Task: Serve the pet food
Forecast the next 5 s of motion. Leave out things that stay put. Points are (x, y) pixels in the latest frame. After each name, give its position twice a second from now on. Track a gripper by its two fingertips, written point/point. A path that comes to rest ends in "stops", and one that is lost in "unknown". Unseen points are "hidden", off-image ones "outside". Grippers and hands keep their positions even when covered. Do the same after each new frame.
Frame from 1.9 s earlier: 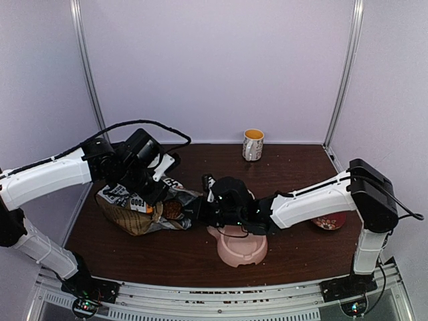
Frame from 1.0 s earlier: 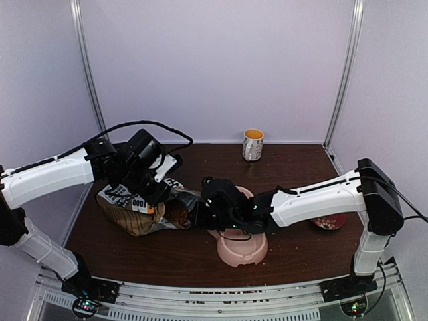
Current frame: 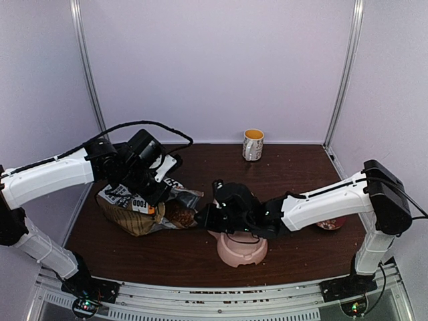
metal scoop: (185, 215) (185, 207) (189, 209) (193, 210) (200, 211) (217, 199) (244, 194) (257, 195) (262, 205) (259, 218) (259, 226)
robot's right gripper: (197, 217)/(198, 217) (196, 204)/(197, 205) (201, 212)/(202, 213) (205, 212)/(206, 213) (215, 214)/(215, 215) (234, 204)/(234, 205) (259, 200)/(260, 201) (272, 199)/(273, 200) (275, 208)/(276, 209) (269, 223)/(270, 223) (271, 226)/(272, 227)

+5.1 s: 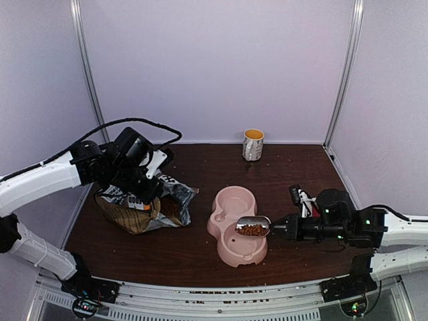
metal scoop: (259, 227) (259, 228) (259, 229) (261, 229) (260, 227) (262, 222) (257, 214) (228, 208) (195, 203) (178, 204) (172, 209)
robot's right gripper: (271, 227)/(272, 227) (269, 229)/(271, 229) (270, 230)/(271, 230) (271, 229)/(273, 229) (266, 228)/(268, 227) (271, 227)/(273, 226) (265, 216)/(267, 215) (237, 209)/(239, 208) (195, 199)/(197, 198) (187, 203)/(189, 202) (179, 210)/(181, 209)

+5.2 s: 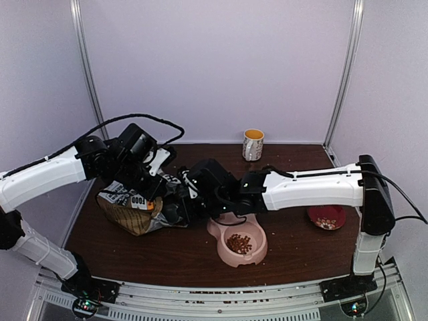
metal scoop: (170, 211) (167, 217) hidden hidden hidden hidden hidden hidden (167, 207) (172, 207) (177, 205)
robot's right gripper: (178, 213)/(180, 213) (176, 222)/(178, 221) (184, 215)/(186, 214) (180, 204)/(182, 204) (173, 204)/(175, 203) (168, 210)/(169, 209) (168, 213)/(170, 213) (169, 215)/(170, 215) (171, 214)/(173, 215) (176, 210)/(177, 210) (184, 205)/(186, 205)

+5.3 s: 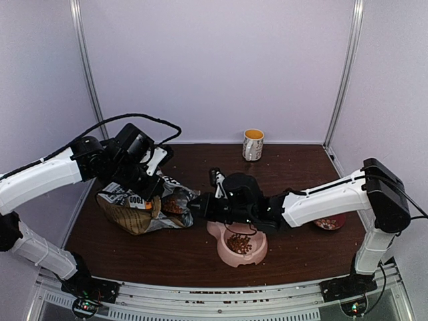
metal scoop: (180, 203) (184, 205) (191, 206) (203, 205) (221, 201) (243, 199) (256, 199) (261, 202) (262, 211) (264, 222) (264, 226)
robot's right gripper: (190, 204)/(191, 205) (194, 206)/(196, 207) (202, 208)/(203, 208) (215, 207)/(216, 208) (240, 204)/(241, 204) (260, 203)/(260, 204) (271, 203)/(272, 204) (276, 206)/(276, 207) (275, 214)/(275, 215) (277, 226)/(278, 226) (277, 228)/(278, 229)

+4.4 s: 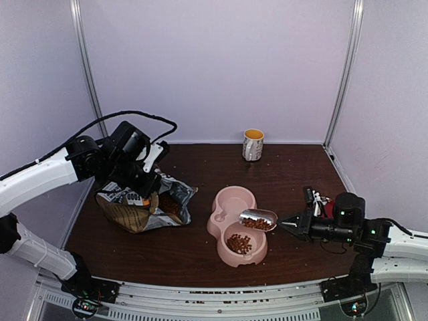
metal scoop: (264, 221) (264, 226) (264, 227) (265, 227) (269, 228) (271, 227) (270, 227) (271, 229) (272, 224) (252, 215) (211, 202)
robot's right gripper: (277, 223)/(278, 224) (277, 227)/(278, 228) (277, 229)/(278, 229) (278, 228)/(279, 228) (281, 228)/(282, 229) (283, 229)/(284, 229) (282, 226)/(283, 226) (282, 227)/(283, 227) (282, 222)/(283, 222) (263, 213)/(265, 212) (222, 201)/(224, 200)

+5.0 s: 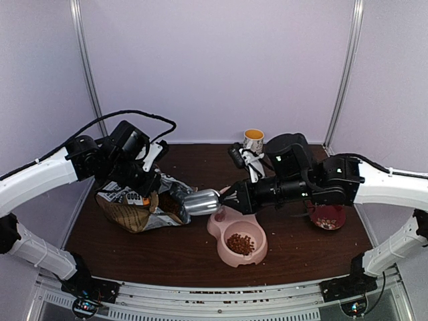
metal scoop: (208, 201) (191, 203) (184, 206) (179, 203) (175, 202) (172, 202) (169, 201) hidden hidden hidden hidden
robot's right gripper: (220, 200)/(222, 200) (202, 202)/(203, 201) (192, 205)/(194, 204) (188, 202)/(190, 201) (186, 201)/(188, 201) (180, 199)/(182, 198) (178, 202)/(180, 201) (168, 200)/(170, 199) (158, 205)/(160, 205) (156, 211)/(158, 211) (158, 210)/(160, 210)

